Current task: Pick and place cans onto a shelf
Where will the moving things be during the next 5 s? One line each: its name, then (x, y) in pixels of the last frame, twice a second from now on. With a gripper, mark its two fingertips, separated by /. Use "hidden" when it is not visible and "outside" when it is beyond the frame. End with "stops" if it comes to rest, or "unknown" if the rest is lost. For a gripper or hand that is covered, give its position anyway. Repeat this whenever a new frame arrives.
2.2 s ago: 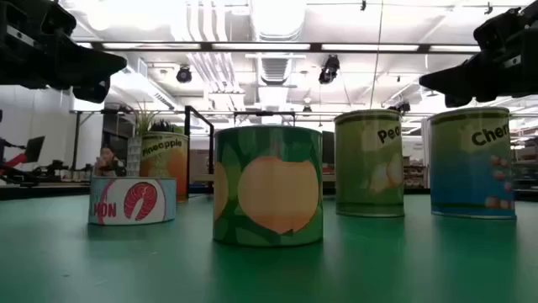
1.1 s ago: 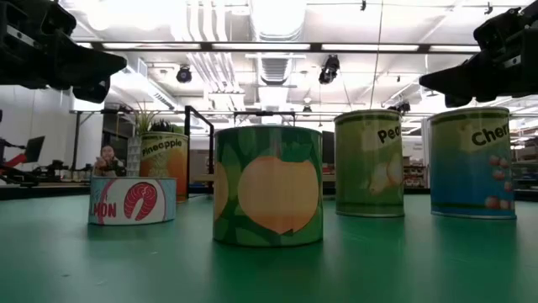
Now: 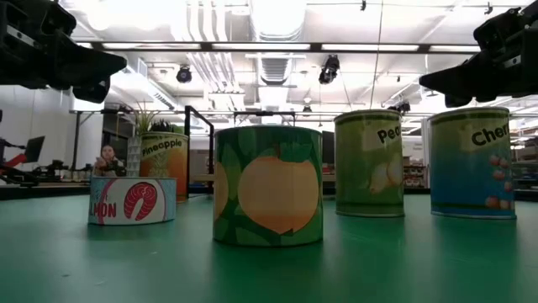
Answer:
green pear can: (369, 163) (369, 163) (369, 163) (369, 163) (369, 163) (369, 163) (369, 163) (368, 163) (367, 163) (365, 162) (340, 135)
robot's left gripper: (123, 63)/(123, 63) (115, 1)/(115, 1) outside outside outside outside outside outside outside stops
robot's right gripper: (421, 98)/(421, 98) (423, 97)/(422, 97) (419, 93)/(419, 94) (397, 59)/(397, 59) (378, 21)/(378, 21) (401, 41)/(401, 41) (381, 67)/(379, 69) (387, 81)/(367, 92) (396, 127)/(370, 129) (376, 122)/(355, 132) (366, 121)/(348, 131)

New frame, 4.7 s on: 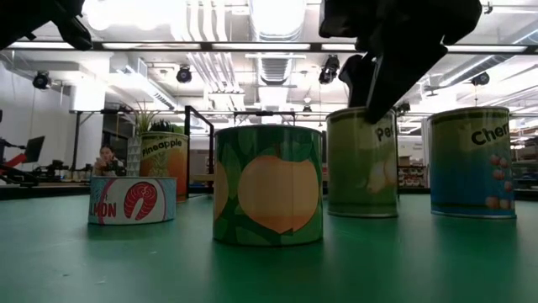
green pear can: (362, 162) (321, 110) (276, 111) (261, 148) hidden hidden hidden hidden hidden hidden hidden
robot's right gripper: (372, 125)/(354, 134) (338, 81)/(329, 98) (268, 74)/(278, 82) (256, 125)/(269, 129) (254, 120)/(268, 124) (285, 98)/(293, 102) (281, 144)/(281, 144) (254, 126)/(254, 126) (235, 103)/(235, 103) (233, 110)/(233, 110) (234, 132)/(234, 132)

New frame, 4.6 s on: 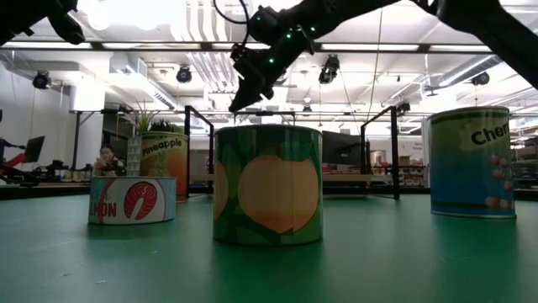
robot's left gripper: outside outside outside outside outside outside outside (155, 3)/(155, 3) (177, 63)/(177, 63) (159, 100)/(159, 100) (152, 111)/(169, 101)
robot's right gripper: (235, 111)/(235, 111) (233, 134)/(233, 134) (231, 139)/(231, 139) (229, 113)/(229, 113) (211, 61)/(211, 61) (271, 53)/(271, 54) (323, 17)/(323, 17) (329, 29)/(329, 29) (330, 36)/(330, 36) (330, 38)/(330, 38) (331, 40)/(331, 40)

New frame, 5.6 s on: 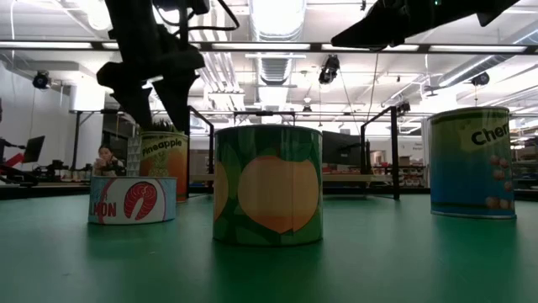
orange pineapple can: (164, 167) (164, 167) (165, 167) (208, 111) (247, 91) (249, 126) (242, 141) (240, 147) (240, 151) stops
robot's left gripper: (152, 135)/(181, 132) (150, 140)/(178, 139) (156, 149)/(179, 148) (200, 97)/(222, 79) (233, 74)/(253, 61) (234, 120)/(254, 119) (226, 127)/(247, 130) (228, 128)/(249, 130) (228, 135)/(250, 139) (225, 135)/(250, 139) (239, 103)/(258, 100)

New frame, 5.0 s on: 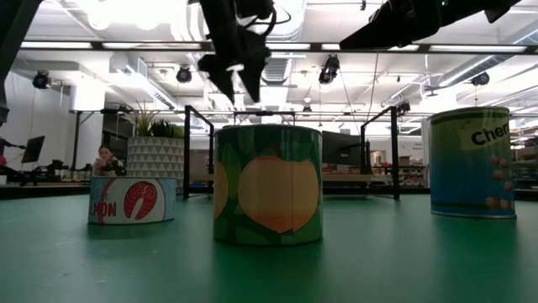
orange pineapple can: (240, 152) (238, 152) (236, 152) (230, 153) stops
robot's left gripper: (236, 103)/(257, 101) (246, 114)/(247, 114) (234, 129)/(235, 129) (218, 132)/(218, 132) (226, 115)/(226, 115) (289, 19)/(289, 19) outside outside outside stops
robot's right gripper: (340, 46)/(340, 46) (340, 46)/(340, 46) (340, 46)/(340, 46) (340, 46)/(340, 46) (340, 46)/(340, 46) (351, 37)/(351, 37) (437, 65)/(437, 65) (462, 84)/(459, 88) (455, 107)/(438, 115) (454, 126)/(446, 129) (449, 121)/(449, 121)

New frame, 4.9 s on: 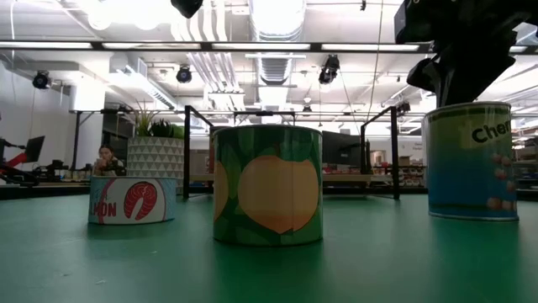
blue and green cherry can: (471, 162) (474, 162) (474, 162) (473, 162) (462, 161) (432, 160) (387, 123) (333, 90) (300, 109) (274, 129) (278, 144)
robot's right gripper: (448, 124)/(448, 124) (450, 103)/(449, 103) (491, 104)/(488, 114) (474, 109)/(472, 123) (461, 128)/(461, 129) (425, 118)/(425, 118) (389, 88)/(389, 88) (347, 68)/(347, 68) (298, 74)/(298, 74) (282, 106)/(282, 106) (287, 118)/(287, 118)

